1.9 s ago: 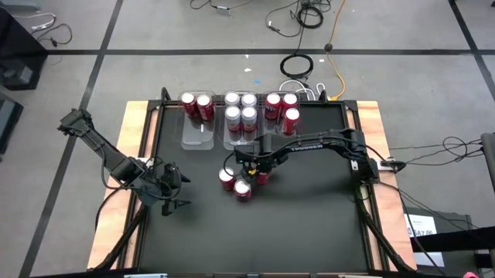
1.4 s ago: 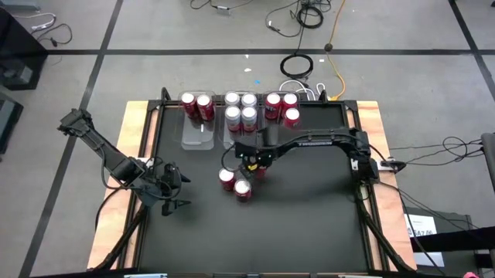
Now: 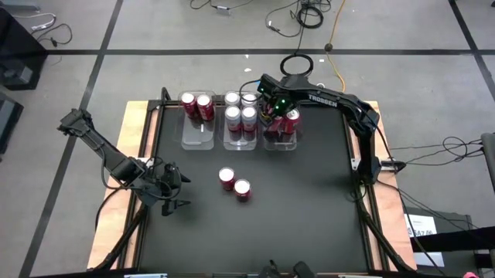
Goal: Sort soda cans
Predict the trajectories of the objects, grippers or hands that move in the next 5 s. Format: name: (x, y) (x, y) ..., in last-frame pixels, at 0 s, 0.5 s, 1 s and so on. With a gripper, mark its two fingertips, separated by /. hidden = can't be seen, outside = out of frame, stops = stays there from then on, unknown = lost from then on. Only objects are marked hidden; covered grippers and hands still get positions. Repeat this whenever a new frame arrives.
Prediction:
robot's left gripper: (191, 183)/(191, 203) (191, 183)/(191, 204) (191, 183)/(191, 203) (191, 183)/(191, 203) (191, 183)/(191, 204) (186, 200)/(176, 220) stops
robot's right gripper: (268, 122)/(279, 115) (268, 122)/(278, 115) (267, 122)/(277, 114) (265, 119)/(278, 110) (268, 112)/(283, 101) (259, 146)/(276, 133) (260, 207)/(276, 189) (272, 236)/(288, 220) (287, 228)/(299, 212) (290, 222)/(301, 207) (285, 226)/(296, 212)

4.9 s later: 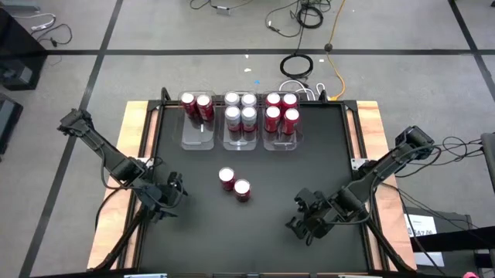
dark red soda can: (227, 179) (227, 179) (227, 179) (227, 179) (227, 179) (227, 179) (227, 179) (224, 178) (206, 151) (192, 122) (191, 121)
robot's left gripper: (188, 197)/(178, 217) (189, 200)/(181, 220) (199, 194)/(197, 213) (221, 177)/(220, 196) (231, 170)/(226, 190) (232, 168)/(227, 187) (229, 170)/(225, 187) (225, 169)/(223, 185) (199, 140)/(204, 155) (183, 110)/(193, 121) (182, 111)/(192, 119)

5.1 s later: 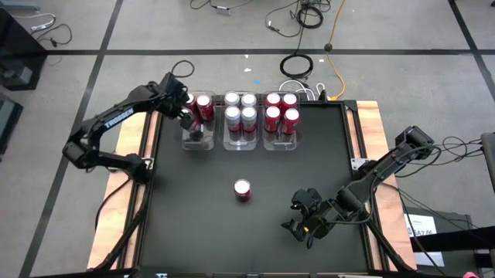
robot's left gripper: (182, 112)/(192, 121) (181, 111)/(191, 119) (181, 110)/(191, 118) (180, 112)/(191, 121) (179, 109)/(191, 119) (177, 105)/(189, 116) (202, 135)/(207, 151) (233, 163)/(232, 184) (241, 176)/(239, 197) (242, 177)/(241, 197) (246, 177)/(245, 198)

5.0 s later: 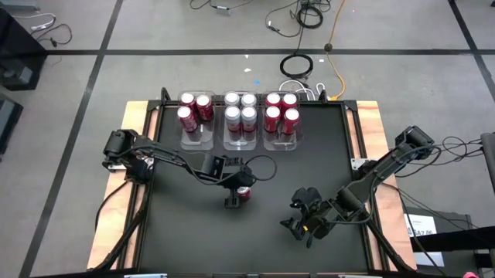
dark red soda can: (243, 190) (243, 190) (238, 169) (210, 126) (203, 117) stops
robot's left gripper: (246, 177)/(245, 198) (246, 179)/(245, 196) (239, 158)/(242, 174) (197, 106)/(209, 117) (194, 107)/(207, 114) (195, 110)/(208, 115) (198, 109)/(211, 114) (198, 109)/(212, 115) (194, 105)/(209, 114) (181, 133)/(186, 149) (201, 164)/(196, 184)
robot's right gripper: (280, 223)/(290, 207) (280, 223)/(289, 206) (281, 223)/(290, 206) (280, 220)/(289, 203) (280, 219)/(289, 203) (280, 220)/(289, 203) (280, 220)/(289, 203) (280, 219)/(290, 203) (280, 219)/(289, 203) (281, 220)/(288, 200) (279, 215)/(285, 195)

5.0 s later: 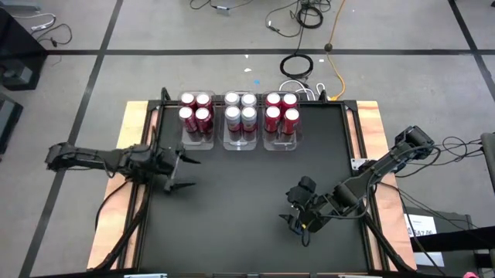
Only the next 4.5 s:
robot's right gripper: (279, 215)/(285, 195) (279, 215)/(285, 195) (279, 215)/(285, 195) (275, 207)/(282, 187) (268, 191)/(274, 172) (276, 177)/(278, 160) (294, 179)/(293, 162) (309, 176)/(305, 158) (309, 163)/(310, 145) (309, 164)/(309, 146)

